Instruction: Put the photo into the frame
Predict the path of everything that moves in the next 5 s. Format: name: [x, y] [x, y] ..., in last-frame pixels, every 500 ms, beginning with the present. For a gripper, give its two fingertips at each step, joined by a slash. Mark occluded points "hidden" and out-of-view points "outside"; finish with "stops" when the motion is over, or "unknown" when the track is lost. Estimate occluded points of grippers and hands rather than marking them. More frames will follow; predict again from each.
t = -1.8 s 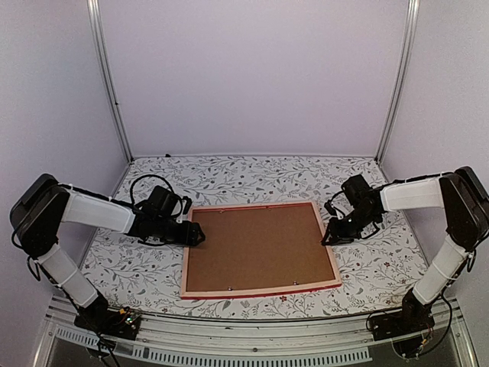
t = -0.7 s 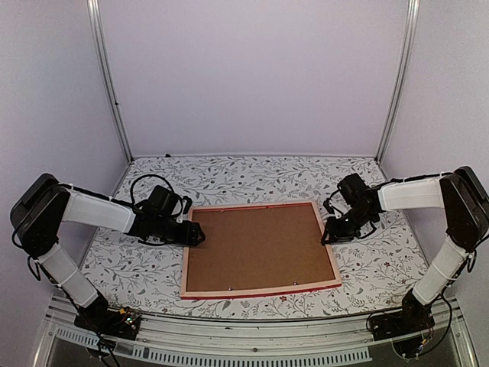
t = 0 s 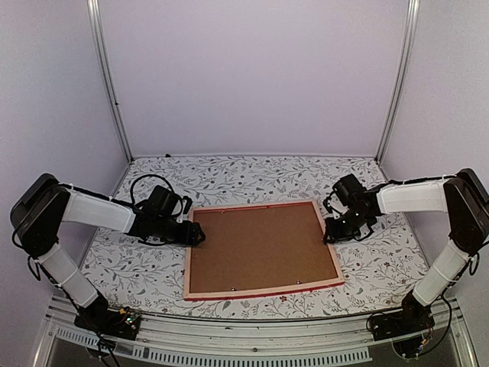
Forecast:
red picture frame with photo: [260, 244] [260, 244] [260, 244] [260, 244] [260, 244] [260, 244] [258, 243] [251, 237] [251, 236] stops
robot's left gripper: [185, 237]/[204, 238] [185, 237]/[204, 238] [186, 237]/[204, 238] [186, 237]/[204, 238] [186, 237]/[204, 238] [182, 238]/[202, 239] [183, 232]/[206, 236] [232, 244]/[250, 261] [263, 270]/[273, 290] [270, 278]/[271, 280] [267, 273]/[269, 276]
robot's right gripper: [326, 240]/[331, 239] [323, 240]/[330, 240] [322, 242]/[330, 241] [324, 242]/[329, 241] [320, 242]/[330, 241] [320, 242]/[331, 240] [320, 233]/[326, 233] [304, 211]/[312, 211] [311, 211]/[323, 211] [319, 226]/[332, 226] [319, 229]/[335, 231]

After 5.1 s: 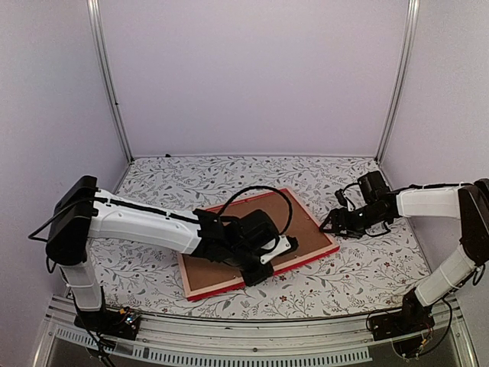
red picture frame with photo: [249, 232] [248, 230] [246, 227] [247, 221] [247, 219] [245, 217] [242, 213] [240, 193] [235, 163] [231, 145] [242, 178]
robot's left gripper: [267, 269]/[269, 272] [266, 264]/[268, 268] [262, 265]/[264, 269] [256, 251]/[268, 273] [245, 242]/[255, 262] [245, 239]/[249, 249] [244, 234]/[248, 243] [241, 203]/[246, 212] [239, 144]/[246, 150] [192, 124]/[197, 122] [205, 160]/[207, 155]
robot's right gripper: [320, 229]/[336, 233] [317, 236]/[324, 242] [318, 232]/[321, 235] [318, 226]/[321, 229] [319, 224]/[321, 228] [317, 220]/[323, 228] [325, 211]/[331, 220] [353, 172]/[360, 181] stops

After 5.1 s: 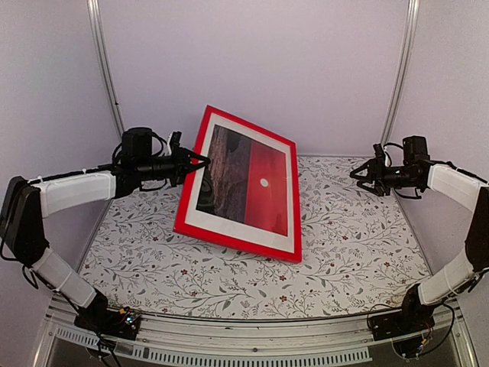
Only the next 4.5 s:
red picture frame with photo: [244, 182] [256, 213] [255, 219] [254, 225] [254, 231] stops
robot's left gripper: [207, 165]/[209, 160] [222, 196]/[224, 191] [221, 209]/[225, 200] [214, 229]/[224, 216] [198, 232]/[215, 223] [159, 176]/[187, 172] [120, 157]/[150, 152] [122, 174]/[150, 171] [119, 168]/[146, 164] [119, 169]/[146, 165]
robot's right gripper: [351, 175]/[358, 184] [350, 176]/[357, 185] [349, 180]/[355, 189] [347, 182]/[354, 191] [345, 186]/[352, 194] [322, 195]/[340, 198] [335, 176]/[361, 176] [348, 170]/[374, 171] stops

